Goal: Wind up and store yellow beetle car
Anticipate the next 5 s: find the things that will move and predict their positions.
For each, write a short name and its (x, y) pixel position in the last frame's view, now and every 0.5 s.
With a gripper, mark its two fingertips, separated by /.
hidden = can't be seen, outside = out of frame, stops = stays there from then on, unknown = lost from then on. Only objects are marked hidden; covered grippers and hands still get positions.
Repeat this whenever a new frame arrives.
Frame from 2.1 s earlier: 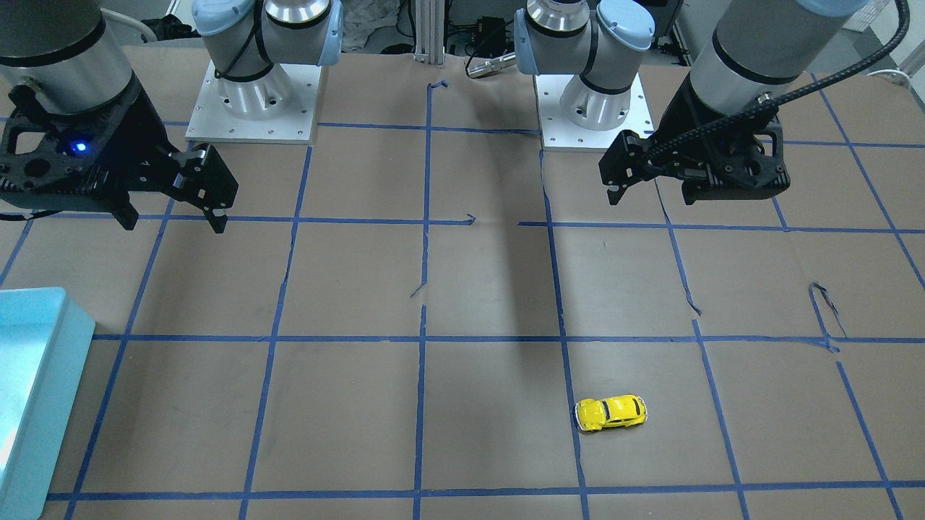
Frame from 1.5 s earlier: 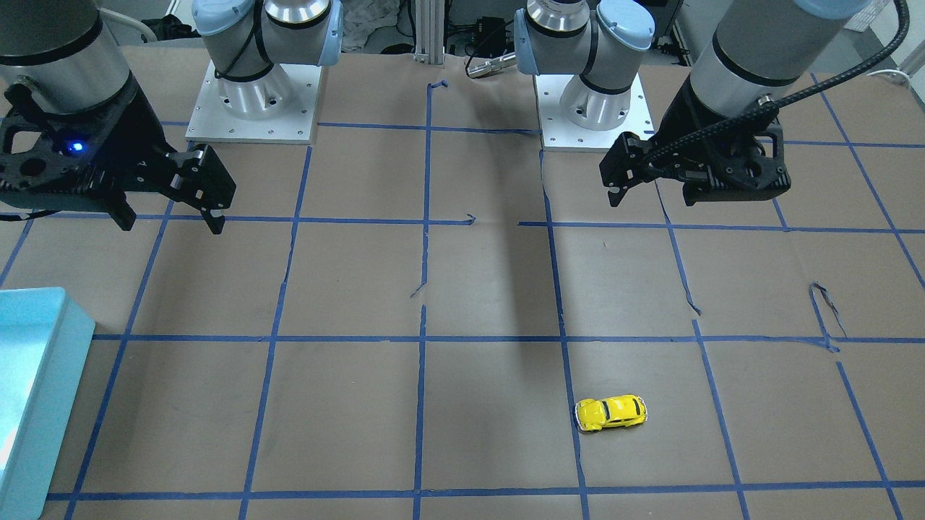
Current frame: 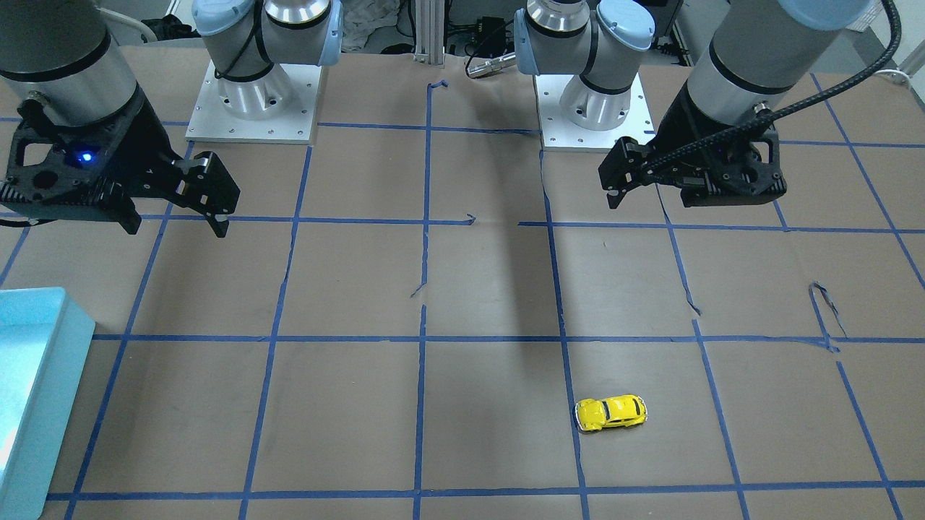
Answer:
robot's left gripper: (680, 201)/(613, 203) (680, 201)/(613, 203) (681, 201)/(614, 203) (690, 224)/(623, 227) (682, 263)/(625, 282) (660, 281)/(633, 326) (638, 329)/(635, 384) (629, 371)/(634, 427) (619, 378)/(626, 433) (612, 378)/(622, 432) (613, 395)/(618, 423)
robot's right gripper: (221, 229)/(141, 226) (222, 229)/(142, 226) (224, 227)/(143, 223) (232, 222)/(153, 219) (241, 206)/(160, 206) (210, 181)/(125, 177) (220, 193)/(136, 192) (204, 203)/(118, 199) (197, 201)/(113, 196) (193, 210)/(111, 204) (159, 220)/(80, 210)

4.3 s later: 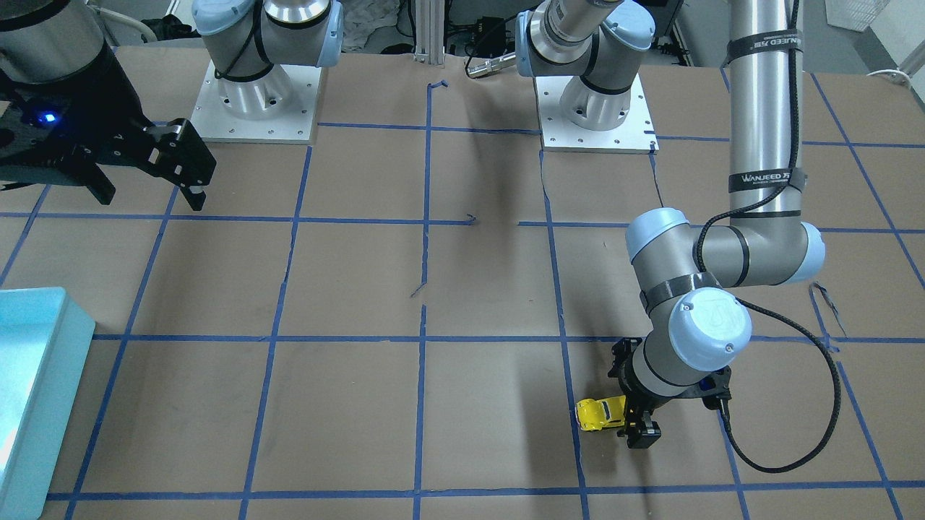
yellow beetle toy car: (610, 413) (599, 413) (587, 413) (576, 413) (578, 411) (581, 409) (603, 410) (634, 411) (655, 411) (619, 403) (583, 395)
robot's left gripper: (613, 378)/(622, 432) (612, 387)/(620, 428) (616, 401)/(621, 427) (584, 399)/(588, 426) (575, 394)/(577, 421) (584, 395)/(585, 421) (608, 397)/(609, 423) (640, 398)/(643, 424) (670, 398)/(673, 424) (710, 395)/(713, 420) (730, 389)/(735, 427)
robot's right gripper: (196, 204)/(113, 199) (171, 221)/(92, 212) (174, 218)/(94, 208) (229, 212)/(148, 207) (235, 213)/(156, 209) stops

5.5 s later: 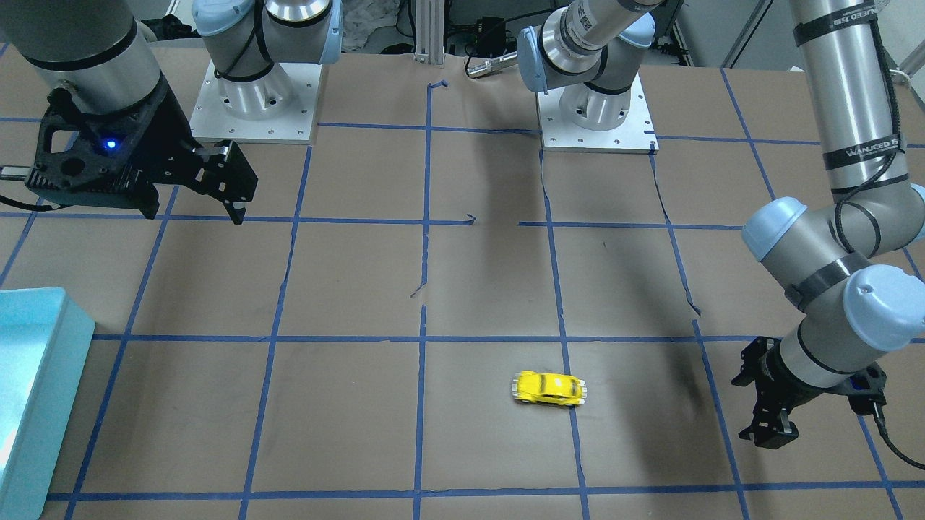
yellow beetle toy car: (549, 387) (306, 354) (140, 331) stops
robot's left gripper: (736, 386)/(744, 436) (757, 374)/(749, 427) (784, 310)/(748, 352) (786, 229)/(725, 255) (731, 223)/(665, 237) (703, 214)/(634, 215) (687, 213)/(617, 211) (687, 211)/(617, 209) (685, 209)/(616, 205) stops
robot's right gripper: (237, 216)/(158, 211) (236, 216)/(158, 211) (237, 217)/(159, 212) (212, 218)/(131, 220) (135, 208)/(56, 231) (92, 237)/(30, 284) (108, 273)/(70, 325) (125, 291)/(103, 342) (134, 304)/(116, 353) (142, 309)/(126, 354) (142, 315)/(131, 347)

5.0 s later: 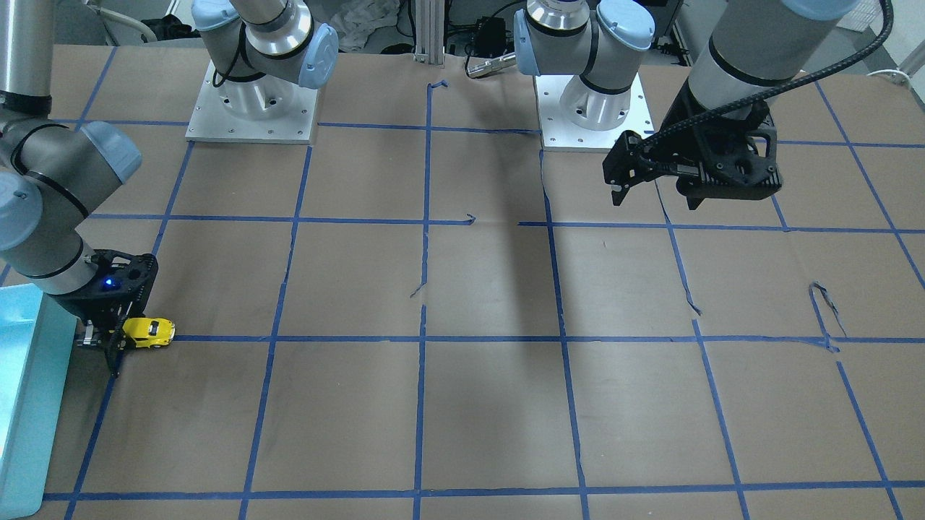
yellow beetle toy car: (140, 331) hidden hidden hidden hidden hidden (4, 403) stops
robot's right gripper: (141, 316)/(131, 346) (120, 323)/(110, 347) (24, 314)/(8, 343) outside outside outside outside outside (64, 332)/outside (135, 332)/(47, 345) (189, 250)/(111, 245)

